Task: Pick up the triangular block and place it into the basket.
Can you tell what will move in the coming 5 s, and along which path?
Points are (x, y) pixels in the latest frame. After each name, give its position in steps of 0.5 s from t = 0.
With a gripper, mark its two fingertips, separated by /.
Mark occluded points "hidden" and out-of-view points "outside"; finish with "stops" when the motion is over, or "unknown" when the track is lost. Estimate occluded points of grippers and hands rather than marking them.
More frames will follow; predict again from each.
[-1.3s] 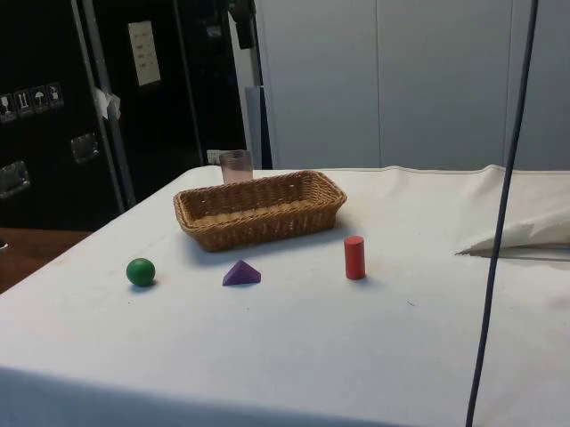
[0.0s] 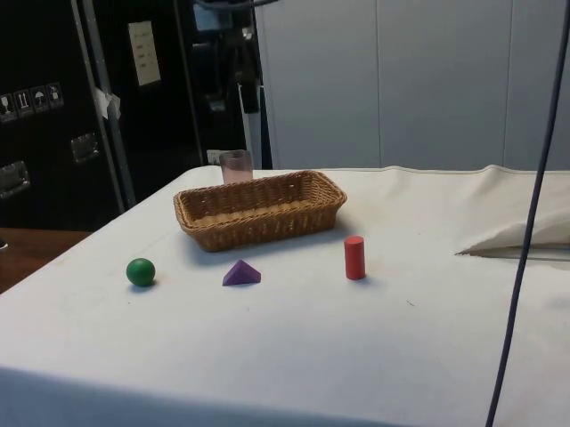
purple triangular block: (241, 274) (241, 274) (241, 274) (241, 274) (241, 274) (241, 274) (242, 274) (243, 273) (237, 244) (232, 208) (236, 189)
black robot gripper: (217, 109)/(251, 111) (211, 157)/(241, 143) (200, 192)/(230, 169) (201, 226)/(230, 197) (215, 249)/(237, 219) (228, 268)/(244, 238) (234, 279)/(245, 254) (240, 282)/(244, 270) (232, 254)/(238, 242) (228, 217)/(234, 206) (233, 198)/(238, 188)

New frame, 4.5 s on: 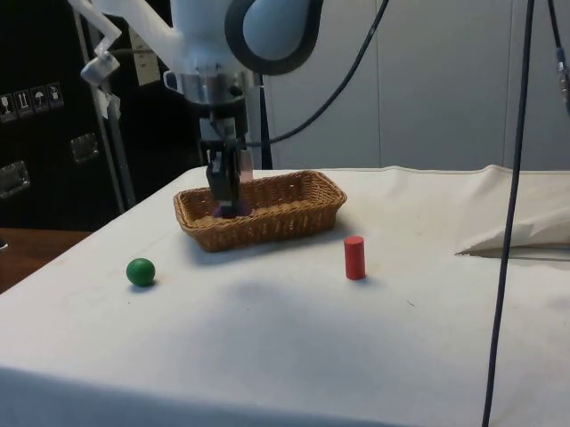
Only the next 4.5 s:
purple triangular block: (232, 208) (236, 189) (240, 170) (247, 170) (255, 173) (257, 185) (260, 197) (263, 209) stops
black robot gripper: (228, 217)/(234, 206) (233, 198)/(238, 188) (238, 179)/(242, 169) (245, 177)/(249, 168) (253, 180)/(257, 172) (254, 193)/(259, 184) (255, 206)/(260, 196) (256, 219)/(262, 208) (250, 197)/(256, 178) (243, 172)/(250, 154)

